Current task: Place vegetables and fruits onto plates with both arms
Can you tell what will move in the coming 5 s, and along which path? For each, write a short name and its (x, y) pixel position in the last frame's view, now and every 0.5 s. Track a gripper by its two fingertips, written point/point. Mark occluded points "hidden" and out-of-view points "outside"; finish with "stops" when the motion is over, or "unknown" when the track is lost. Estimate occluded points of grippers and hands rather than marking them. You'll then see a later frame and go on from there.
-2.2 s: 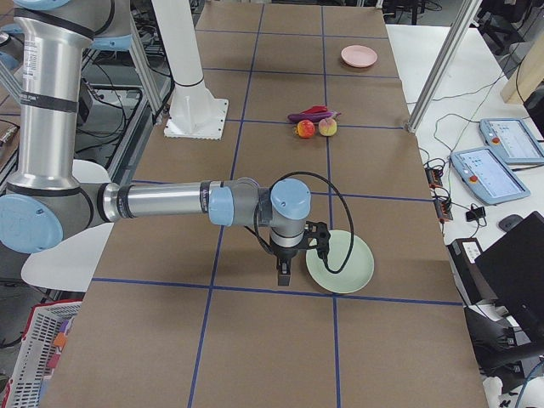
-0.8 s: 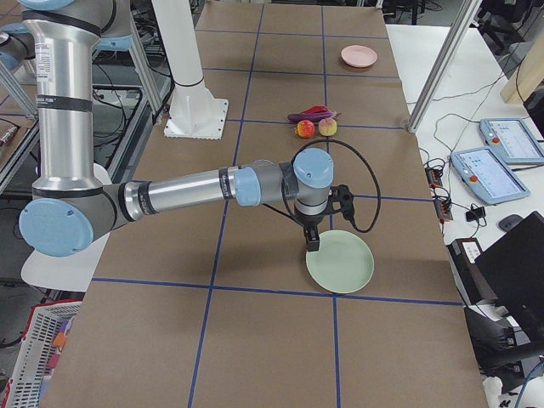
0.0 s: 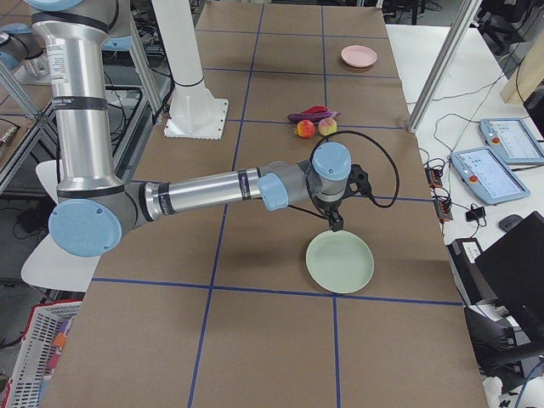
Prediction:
red pomegranate: (305, 129) hidden hidden hidden (305, 129) (305, 127) (306, 125) (311, 132) (328, 161) (344, 189) (342, 237)
robot's right gripper: (322, 198)/(334, 223) (326, 153)/(339, 172) (319, 119)/(328, 135) (310, 115)/(317, 127) (303, 119)/(310, 130) (300, 123)/(308, 133) (300, 125)/(307, 134) (304, 118)/(311, 127) (325, 136)/(335, 147) (340, 181)/(354, 194) (341, 234)/(356, 249)

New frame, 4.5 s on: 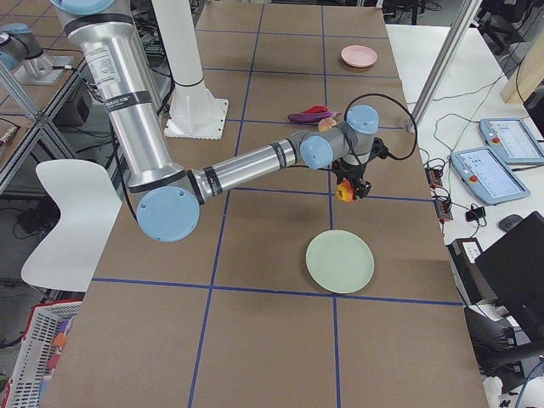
red pomegranate: (345, 190) (341, 239) (334, 255) (324, 254) (318, 253) stops
yellow-pink peach: (327, 127) (327, 127) hidden hidden hidden hidden (327, 127) (328, 127) (328, 127) (328, 127) (342, 146)
robot's right gripper: (340, 184)/(354, 197) (340, 236)/(355, 251) (336, 242)/(351, 262) (355, 187)/(368, 208) (343, 138)/(353, 154) (332, 115)/(340, 127) (326, 116)/(333, 126) (324, 119)/(331, 129) (323, 122)/(330, 131) (326, 123)/(332, 131) (342, 143)/(352, 152)

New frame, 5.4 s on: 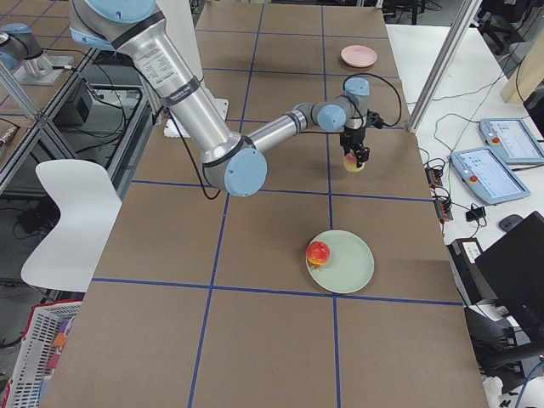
yellow-pink peach: (354, 161) (354, 227) (352, 248) (348, 246) (344, 244) stops
robot's left gripper: outside/(291, 3) outside/(291, 3) outside/(292, 3) outside/(295, 1) outside/(311, 0) (323, 16)/(321, 22) (314, 56)/(314, 62) (310, 87)/(313, 97) (298, 105)/(299, 116) (295, 113)/(296, 125) (295, 117)/(295, 124)
robot's right gripper: (353, 182)/(367, 193) (350, 234)/(366, 247) (347, 238)/(362, 258) (350, 238)/(359, 265) (317, 237)/(321, 268) (300, 244)/(302, 275) stops

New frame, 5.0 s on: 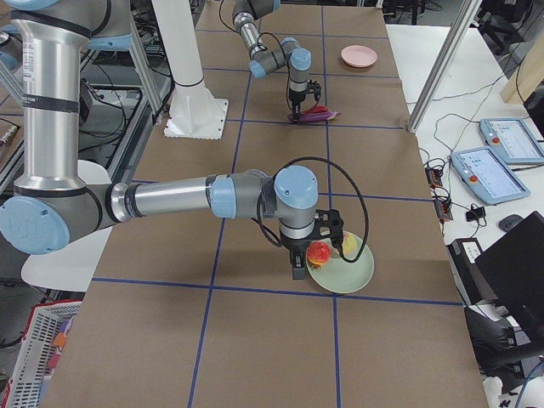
purple eggplant: (312, 117) (326, 105) (342, 88) (363, 61) (376, 44) (371, 49) (365, 54) stops
robot's left gripper: (295, 117)/(295, 124) (301, 115)/(302, 120) (327, 94)/(330, 98) (354, 64)/(357, 68) (360, 49)/(362, 54) (349, 58)/(350, 63) (347, 55)/(349, 66) (345, 61)/(347, 71) (327, 93)/(329, 103) (320, 103)/(323, 114) (314, 109)/(317, 119)

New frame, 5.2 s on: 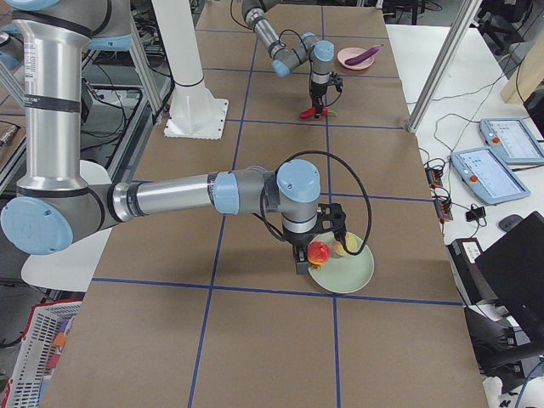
red chili pepper: (316, 111) (323, 107) (342, 82) (356, 58) (364, 42) (360, 47) (355, 52) stops
robot's left gripper: (314, 110)/(317, 119) (319, 110)/(320, 115) (342, 84)/(342, 88) (361, 49)/(361, 54) (362, 42)/(362, 46) (356, 43)/(357, 50) (355, 37)/(356, 45) (352, 14)/(349, 20) outside outside outside
robot's right gripper: (298, 239)/(302, 269) (299, 238)/(302, 268) (299, 238)/(302, 268) (299, 237)/(303, 267) (299, 237)/(303, 267) (299, 237)/(303, 266) (300, 235)/(305, 264) (302, 233)/(307, 262) stops

